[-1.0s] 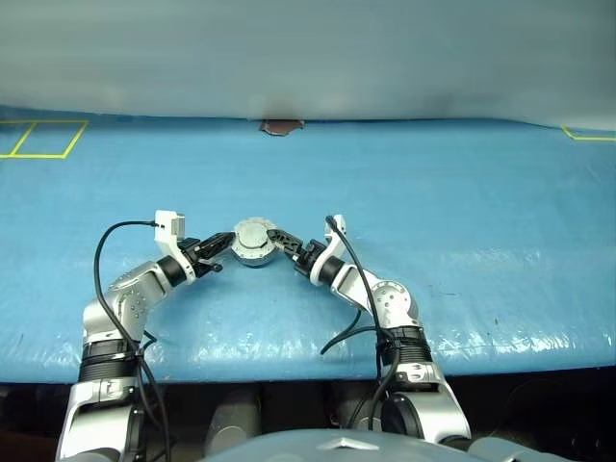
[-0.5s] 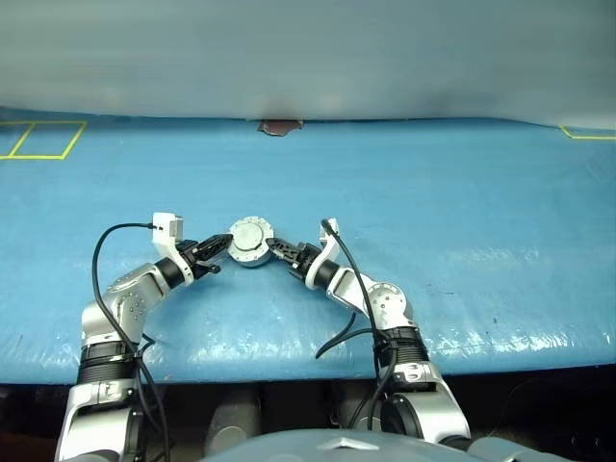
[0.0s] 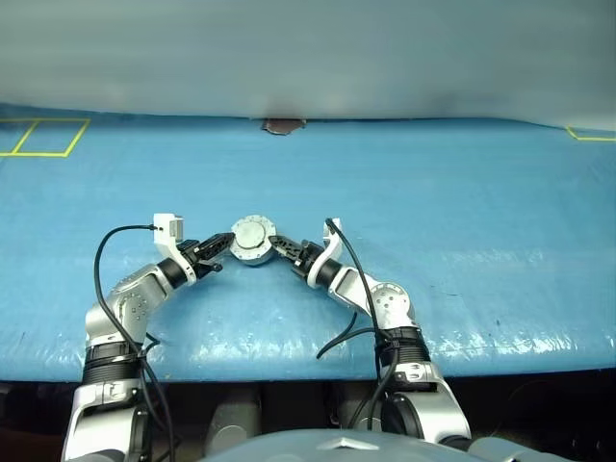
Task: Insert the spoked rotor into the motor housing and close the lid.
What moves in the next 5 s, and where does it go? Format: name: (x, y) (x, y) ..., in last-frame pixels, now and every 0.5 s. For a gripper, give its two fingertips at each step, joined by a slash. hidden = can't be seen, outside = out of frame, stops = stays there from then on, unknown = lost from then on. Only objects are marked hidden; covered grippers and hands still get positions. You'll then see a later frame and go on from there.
round silver motor housing with lid: (253, 240) (257, 236) (269, 221) (273, 202) (262, 199) (253, 204) (246, 209) (243, 212) (232, 213) (193, 208) (145, 203)
left gripper: (235, 234)/(231, 244) (218, 212)/(213, 223) (212, 214)/(207, 224) (221, 204)/(217, 221) (233, 210)/(233, 229) (235, 209)/(238, 229) (234, 207)/(237, 227) (235, 205)/(236, 226) (227, 202)/(227, 224) (185, 197)/(189, 218) (136, 192)/(143, 211)
right gripper: (269, 237)/(272, 247) (275, 230)/(280, 245) (288, 218)/(290, 234) (293, 200)/(295, 217) (283, 196)/(287, 213) (275, 201)/(279, 217) (268, 206)/(273, 222) (264, 208)/(270, 224) (266, 206)/(272, 221) (294, 187)/(296, 200) (304, 178)/(306, 192)

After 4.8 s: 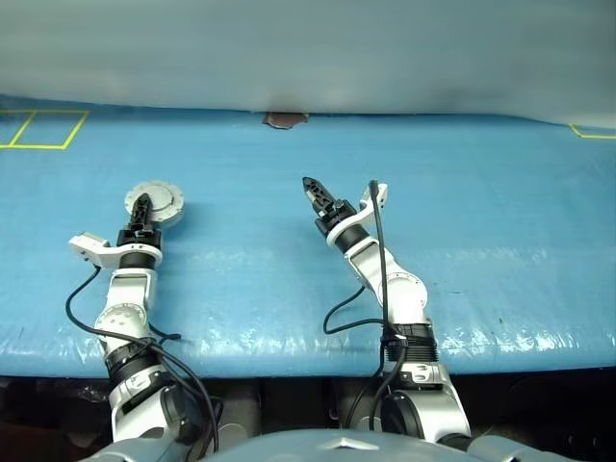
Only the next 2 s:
round silver motor housing with lid: (155, 205) (131, 200) (138, 209) (133, 214) (133, 214)
left gripper: (145, 193)/(152, 214) (122, 189)/(129, 208) (139, 188)/(143, 208) (86, 198)/(99, 215) (177, 146)/(154, 155)
right gripper: (303, 177)/(306, 192) (304, 179)/(307, 193) (306, 178)/(309, 193) (308, 182)/(310, 196) (310, 173)/(328, 176)

